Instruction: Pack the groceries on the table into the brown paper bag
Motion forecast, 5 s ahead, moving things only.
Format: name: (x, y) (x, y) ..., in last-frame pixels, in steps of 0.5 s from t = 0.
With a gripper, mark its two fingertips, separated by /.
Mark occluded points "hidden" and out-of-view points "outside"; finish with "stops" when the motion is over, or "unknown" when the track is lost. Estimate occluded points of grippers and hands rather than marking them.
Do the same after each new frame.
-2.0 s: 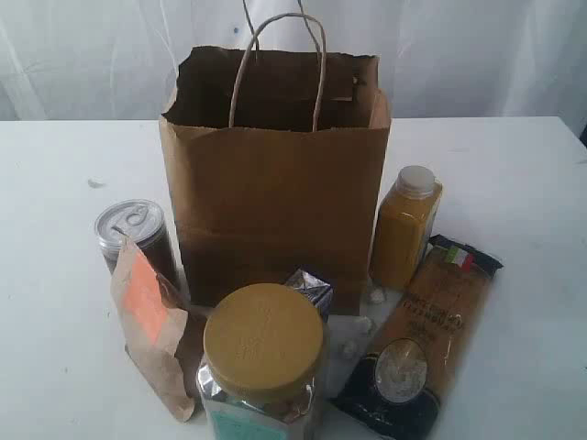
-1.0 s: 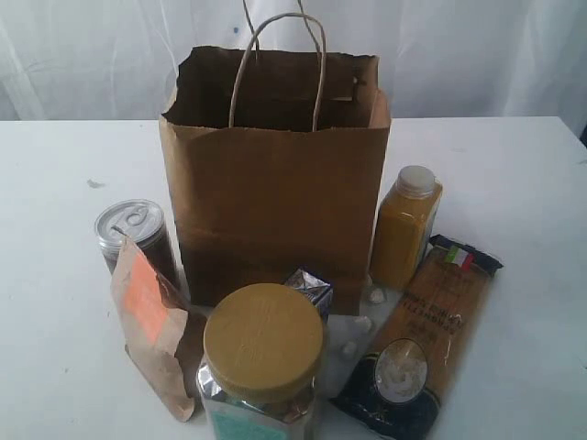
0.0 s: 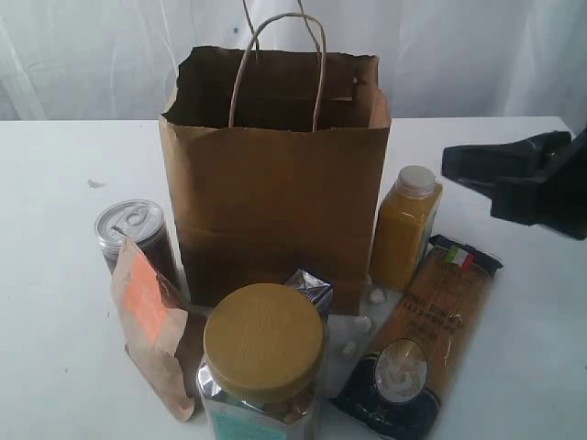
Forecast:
clear nut jar with gold lid: (263, 370) (263, 370) (263, 370) (263, 370) (263, 370) (263, 370) (263, 370) (280, 352) (330, 296) (363, 218) (370, 104)
robot's right gripper: (446, 157)/(446, 157) outside (417, 363)/(478, 275) (274, 358)/(335, 268) (230, 366)/(304, 271) (230, 375)/(300, 282) (214, 394)/(287, 299) (231, 408)/(296, 315) (238, 365)/(320, 275) (335, 120)/(452, 43) outside

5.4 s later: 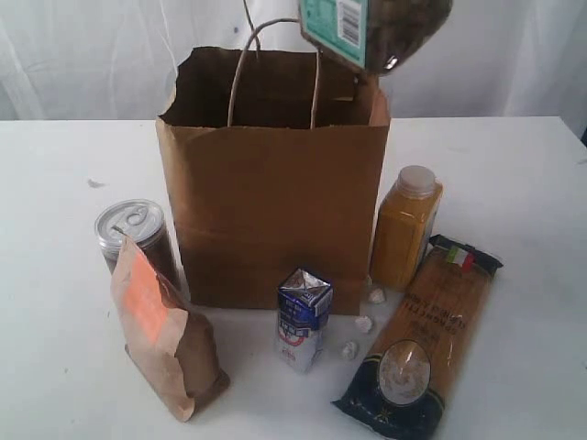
clear nut jar with gold lid: (376, 14) (355, 5) (351, 3) (352, 16) (340, 34) (316, 50) (308, 35) (295, 40) (277, 68) (267, 98) (270, 141)
brown paper bag with handles: (275, 179) (275, 179) (275, 179) (275, 179) (279, 179) (292, 181) (279, 181) (271, 181) stops
robot's right gripper: outside outside outside outside outside outside outside outside (210, 35)/outside (208, 45)/(292, 3) (218, 120)/(294, 78)

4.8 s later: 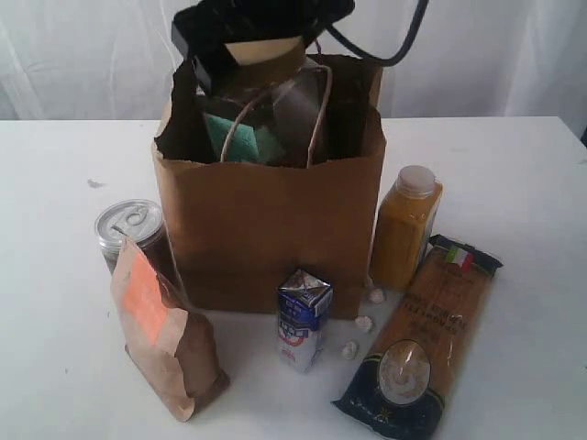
clear nut jar with gold lid: (266, 119) (277, 174) (277, 185) (279, 188) (280, 192) hidden hidden hidden hidden hidden hidden
brown paper bag with handles: (270, 181) (271, 181) (271, 181) (275, 182) (281, 182) stops
robot's right gripper: (207, 87)/(288, 46) (225, 158)/(298, 117) (224, 168)/(298, 130) (230, 161)/(311, 121) (220, 122)/(311, 87) (251, 31)/outside outside outside (533, 201)/outside outside (557, 331)/(557, 331)

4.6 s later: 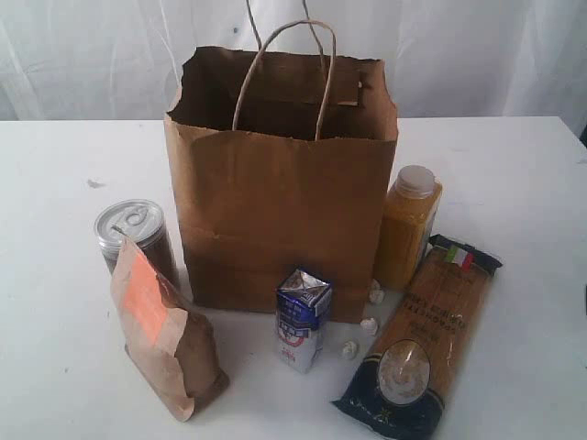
robot's left gripper: outside outside outside outside outside outside outside outside outside outside/(60, 156) (75, 114)/(148, 105)
robot's right gripper: outside (553, 329)/(553, 329) (550, 322)/(550, 322) (572, 317)/(572, 317) (562, 330)/(562, 330) stops

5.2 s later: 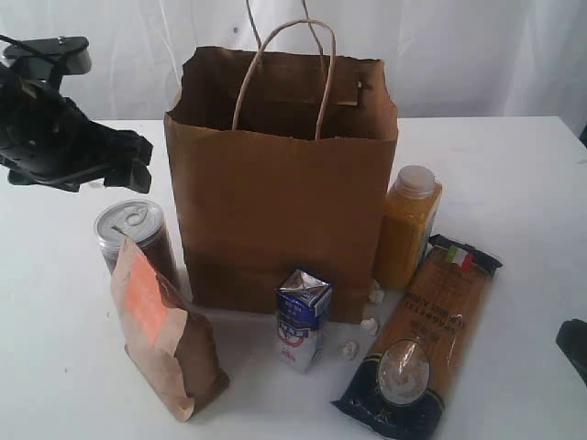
dark can with silver pull-tab lid: (138, 252) (138, 252) (138, 252) (108, 157) (77, 61) (166, 49) (209, 63) (221, 99) (240, 101) (260, 103) (294, 119)
robot's left gripper: (99, 115)/(169, 106) (116, 144)/(196, 136) (132, 168)/(209, 164) (128, 155)/(192, 157) outside outside outside outside (226, 10)/(293, 16) outside outside/(396, 1)

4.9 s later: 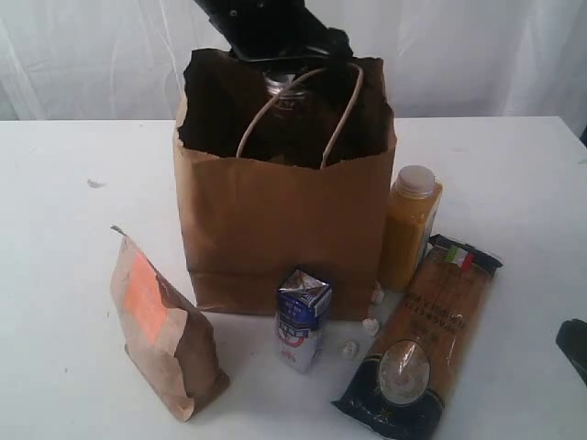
dark can with silver pull-tab lid: (295, 119) (291, 121) (260, 112) (267, 109) (264, 101) (256, 111) (213, 128) hidden hidden hidden hidden
brown paper bag with handles: (284, 183) (284, 183) (283, 183) (283, 183) (284, 183) (284, 183) (270, 185) (250, 190) stops
robot's left gripper: outside outside/(393, 4) outside outside/(359, 2) outside outside outside outside outside outside outside

